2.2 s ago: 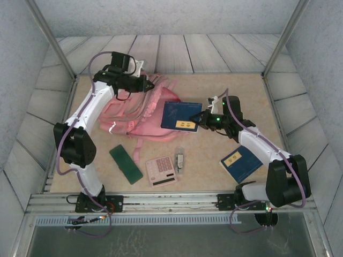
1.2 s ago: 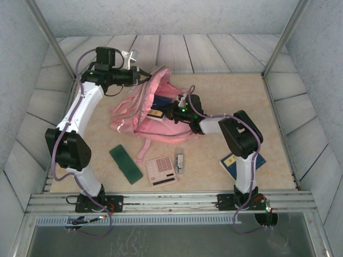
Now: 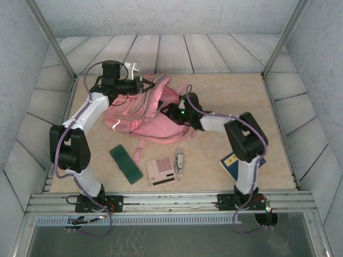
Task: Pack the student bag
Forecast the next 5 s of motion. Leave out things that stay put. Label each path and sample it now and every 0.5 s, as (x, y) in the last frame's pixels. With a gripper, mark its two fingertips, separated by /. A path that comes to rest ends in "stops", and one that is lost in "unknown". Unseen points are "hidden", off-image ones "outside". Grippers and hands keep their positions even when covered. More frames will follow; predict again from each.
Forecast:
pink backpack: (150, 110) (145, 108) stops
blue book with yellow label: (243, 162) (243, 162) (243, 162) (243, 162) (243, 162) (243, 162) (242, 162) (235, 158) (223, 151) (221, 150) (221, 150)
robot's left gripper: (154, 83)/(154, 83) (159, 95)/(159, 95) (165, 102)/(166, 102) (165, 102)/(166, 102) (167, 103)/(167, 103) (166, 103)/(168, 103) (162, 99)/(168, 99) (159, 97)/(167, 97) (168, 104)/(175, 105) (188, 129)/(194, 130) (201, 141)/(206, 142)
robot's right gripper: (163, 108)/(170, 114) (201, 121)/(215, 126) (228, 143)/(244, 153) (240, 147)/(254, 161) (242, 151)/(255, 167) (234, 139)/(246, 154) (245, 151)/(258, 166) (245, 147)/(256, 163) (228, 135)/(237, 147) (230, 140)/(241, 151) (230, 144)/(238, 151)

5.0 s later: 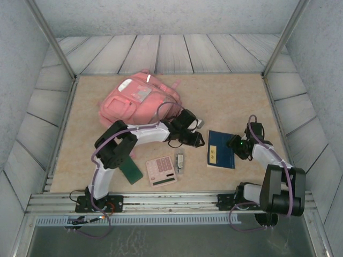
blue book with yellow label: (221, 150) (219, 150) (212, 150) (205, 146) (204, 143) (206, 141) (202, 133) (184, 133) (173, 139) (172, 135) (170, 123)
robot's left gripper: (202, 141)/(206, 142) (207, 140)/(210, 141) (207, 137)/(209, 137) (203, 133)/(206, 133) (202, 132)/(205, 133) (200, 133)/(204, 133) (185, 108)/(192, 109) (171, 105)/(178, 115) (170, 117)/(172, 125) (170, 122)/(170, 123) (162, 109)/(162, 110)
robot's right gripper: (229, 144)/(238, 151) (224, 141)/(233, 148) (221, 144)/(228, 150) (215, 142)/(220, 147) (215, 134)/(217, 137) (217, 135)/(218, 136) (217, 121)/(218, 122) (187, 121)/(187, 120) (178, 131)/(178, 130) (179, 125)/(180, 124) (186, 120)/(196, 112)

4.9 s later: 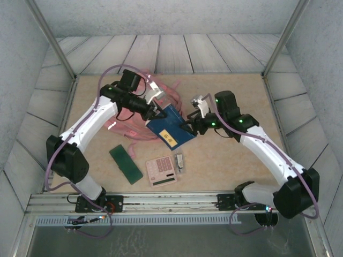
blue book with yellow label: (171, 127) (168, 106) (172, 100) (172, 102) (188, 97) (207, 100) (211, 107) (203, 114) (181, 115) (163, 107) (155, 101)
robot's left gripper: (166, 113)/(166, 114) (153, 95)/(154, 96) (156, 89)/(156, 89) (156, 91)/(156, 91) (152, 99)/(157, 100) (166, 111)/(173, 114) (170, 118)/(174, 120) (171, 113)/(171, 113) (155, 88)/(155, 89) (153, 88)/(153, 88) (152, 86)/(152, 86)
robot's right gripper: (182, 123)/(190, 115) (194, 111)/(202, 106) (188, 108)/(192, 104) (189, 103)/(190, 102) (199, 100)/(200, 99) (223, 103)/(224, 103) (222, 109)/(223, 109) (214, 113)/(215, 114) (195, 114)/(195, 114) (177, 104)/(177, 105) (165, 96)/(166, 97)

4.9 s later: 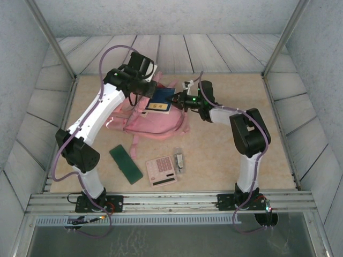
pink backpack: (146, 109) (146, 111) (148, 113) (148, 114) (149, 114) (150, 113) (153, 110) (156, 108) stops
blue book with yellow label: (156, 101) (151, 102) (145, 105) (144, 107) hidden hidden hidden hidden hidden hidden hidden
robot's left gripper: (152, 86)/(152, 87) (154, 87)/(154, 87) (157, 90)/(157, 90) (158, 91)/(158, 91) (160, 94)/(161, 94) (168, 98)/(169, 98) (184, 105)/(184, 105) (193, 98)/(193, 98) (187, 98)/(193, 100) (154, 115)/(162, 119) (145, 129)/(154, 135)
robot's right gripper: (167, 97)/(167, 98) (158, 99)/(159, 99) (151, 105)/(152, 106) (152, 108)/(154, 110) (160, 108)/(166, 111) (187, 115)/(195, 117) (199, 121)/(207, 123) (199, 124)/(207, 126) (198, 124)/(205, 126) (193, 123)/(199, 125) (189, 114)/(193, 115)

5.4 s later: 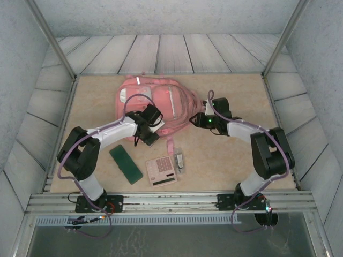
pink backpack: (158, 108) (157, 108) (156, 108) (157, 109) (158, 109) (158, 109) (158, 109) (158, 106) (162, 104) stops
robot's left gripper: (147, 132)/(156, 139) (151, 133)/(156, 138) (156, 134)/(157, 134) (160, 133)/(160, 133) (161, 131)/(161, 132) (160, 132)/(160, 133) (159, 132)/(159, 132) (148, 130)/(148, 130) (140, 122)/(140, 122) (145, 117)/(154, 122) (169, 124)/(174, 130)
robot's right gripper: (192, 118)/(197, 119) (191, 126)/(195, 126) (178, 133)/(182, 131) (171, 133)/(174, 131) (169, 133)/(172, 130) (166, 132)/(168, 130) (167, 131)/(168, 131) (185, 129)/(185, 129) (199, 127)/(199, 127) (195, 130)/(195, 130) (193, 130)/(194, 129)

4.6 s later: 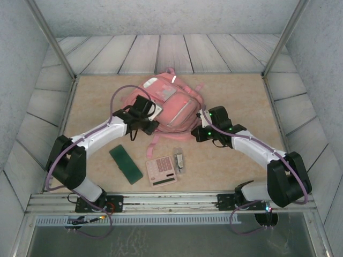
pink backpack: (165, 104) (165, 105) (165, 105) (165, 105) (164, 107) (172, 106) (174, 108) stops
robot's left gripper: (149, 118)/(158, 124) (174, 125)/(178, 130) (184, 127)/(187, 131) (185, 130)/(185, 130) (163, 126)/(163, 126) (148, 118)/(148, 118) (144, 113)/(145, 114) (154, 109)/(159, 114) (181, 121)/(184, 126) (186, 129)/(187, 130) (176, 122)/(176, 122)
robot's right gripper: (195, 130)/(195, 130) (193, 129)/(193, 129) (192, 129)/(193, 129) (193, 128)/(194, 128) (202, 123)/(203, 123) (207, 124)/(208, 124) (201, 124)/(202, 124) (194, 125)/(195, 125) (194, 125)/(194, 125) (194, 124)/(194, 124) (207, 118)/(208, 118)

